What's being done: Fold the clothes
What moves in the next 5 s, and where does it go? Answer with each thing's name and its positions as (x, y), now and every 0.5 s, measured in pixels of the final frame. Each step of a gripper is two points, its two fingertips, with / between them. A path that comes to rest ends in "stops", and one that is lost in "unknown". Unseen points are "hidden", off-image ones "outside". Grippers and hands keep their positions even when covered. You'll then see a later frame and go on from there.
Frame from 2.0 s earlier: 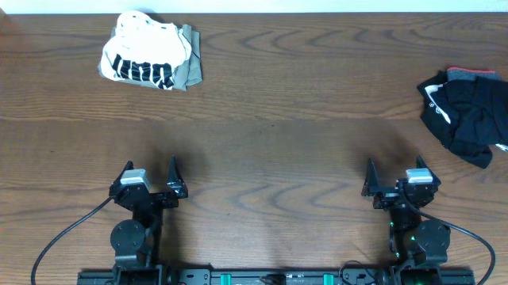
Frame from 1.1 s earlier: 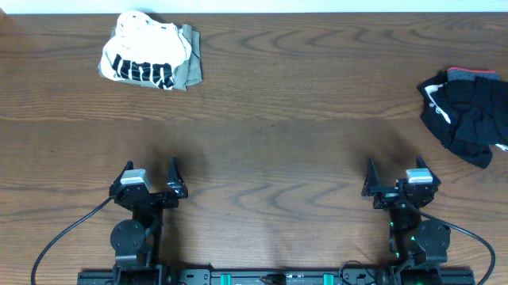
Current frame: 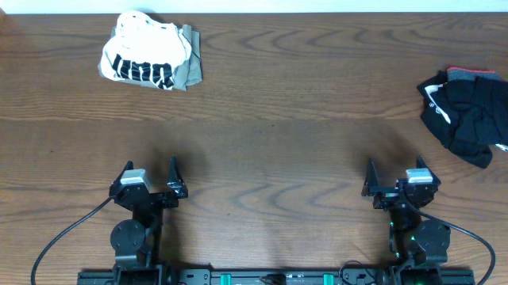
dark leggings with red-trimmed grey waistband: (478, 107) (478, 107) (478, 107) (478, 107) (478, 107) (478, 107) (478, 107) (478, 107) (471, 93) (391, 90) (319, 109)
robot's right gripper: (370, 158)/(414, 156) (369, 158)/(414, 155) (342, 171)/(368, 157) (361, 148)/(398, 134) (428, 88)/(473, 107) (455, 94)/(497, 112) (458, 112)/(488, 120) (475, 117)/(475, 117) (473, 84)/(473, 84) (393, 66)/(393, 66) (306, 88)/(306, 88)

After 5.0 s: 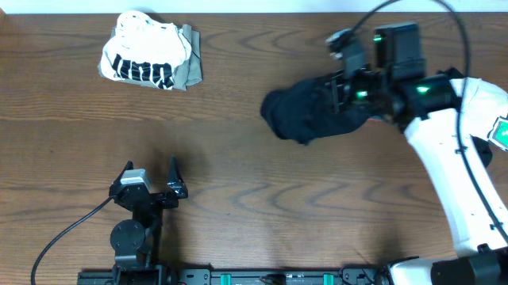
dark leggings with red-trimmed grey waistband: (319, 109) (295, 139) (295, 139) (295, 139) (295, 139) (295, 139) (294, 139) (297, 137) (312, 135) (320, 141) (322, 147)
robot's right gripper: (306, 88)/(306, 88) (264, 114)/(276, 108) (346, 102)/(382, 102) (360, 126)/(394, 146) (354, 110)/(377, 135) (344, 121)/(365, 146) (351, 132)/(359, 141) (358, 124)/(358, 124) (355, 99)/(356, 100) (356, 106)/(357, 107) (363, 84)/(365, 85)

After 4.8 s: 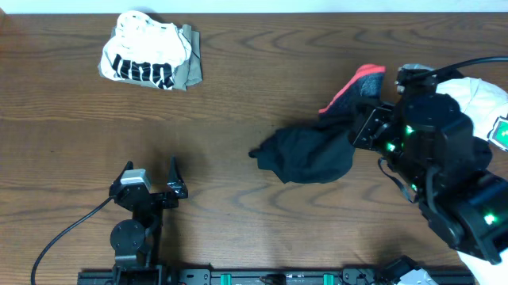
dark leggings with red-trimmed grey waistband: (321, 140) (325, 156) (327, 166) (327, 166) (327, 166) (327, 166) (327, 166) (327, 166) (327, 167) (327, 164) (329, 138)
robot's left gripper: (134, 162)/(175, 159) (134, 162)/(175, 159) (134, 162)/(175, 159) (134, 162)/(175, 159) (134, 162)/(175, 159) (135, 162)/(175, 159) (142, 164)/(174, 156) stops
robot's right gripper: (354, 98)/(356, 99) (382, 50)/(387, 51) (410, 32)/(427, 36) (352, 84)/(411, 90) (317, 81)/(364, 80) (302, 99)/(337, 93) (309, 106)/(340, 102) (307, 106)/(336, 103) (311, 107)/(332, 105) (322, 110)/(322, 110) (329, 66)/(329, 66)

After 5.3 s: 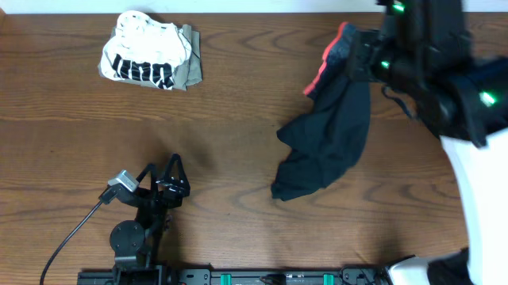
dark leggings with red-trimmed grey waistband: (330, 121) (365, 133) (367, 124) (321, 88) (301, 106) (305, 118) (293, 132) (292, 142) stops
robot's left gripper: (154, 164)/(178, 156) (182, 166)/(199, 164) (201, 175)/(215, 177) (200, 175)/(218, 179) (201, 176)/(219, 179) (204, 169)/(221, 179) (206, 157)/(224, 175) (226, 158)/(236, 197) (231, 151)/(237, 184) (253, 159)/(256, 197) (258, 165)/(260, 185)
robot's right gripper: (356, 45)/(356, 45) (415, 57)/(415, 57) (407, 29)/(407, 29) (344, 6)/(344, 6) (338, 5)/(338, 5) (317, 45)/(317, 45) (309, 60)/(309, 60) (306, 76)/(306, 76) (306, 76)/(306, 76) (303, 76)/(303, 76) (300, 74)/(300, 74)

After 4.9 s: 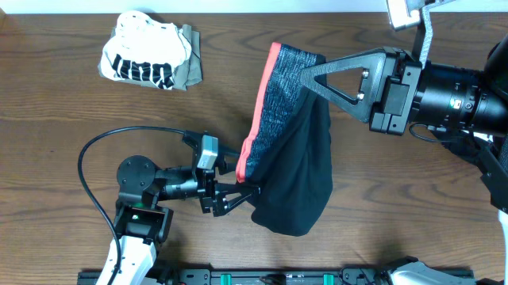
dark leggings with red-trimmed grey waistband: (290, 141) (291, 144) (291, 146) (291, 146) (291, 147) (283, 152) (296, 135) (310, 117) (308, 104) (283, 98) (258, 91)
robot's left gripper: (255, 161)/(258, 190) (258, 167)/(259, 180) (246, 155)/(249, 168) (250, 156)/(252, 168) (260, 164)/(260, 165) (240, 137)/(240, 138) (193, 101)/(193, 102) (179, 105)/(180, 106) (163, 80)/(163, 82) (135, 67)/(136, 69) (116, 8)/(116, 9)
robot's right gripper: (300, 74)/(300, 74) (300, 78)/(300, 78) (300, 82)/(300, 82) (300, 82)/(300, 82) (300, 82)/(300, 82) (311, 84)/(311, 84) (372, 57)/(372, 57) (395, 35)/(395, 35) (484, 56)/(484, 56) (447, 37)/(447, 37) (400, 16)/(400, 16)

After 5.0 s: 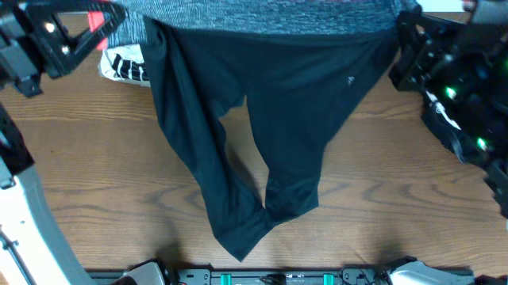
dark leggings with red-trimmed grey waistband: (258, 91) (264, 91) (282, 90) (304, 97) (352, 144) (362, 155) stops
robot's left gripper: (116, 8)/(116, 9) outside outside outside outside (265, 7)/(265, 1) (261, 4)/(260, 0) outside outside (147, 81)/(178, 62) (165, 100)/(202, 92)
robot's right gripper: (400, 16)/(400, 16) (393, 10)/(393, 10) (416, 16)/(416, 16) (429, 23)/(429, 23) (426, 30)/(426, 30) (427, 43)/(429, 43) (409, 38)/(451, 54) (427, 21)/(476, 44) (423, 24)/(471, 47) (426, 26)/(477, 50) (428, 50)/(481, 73)

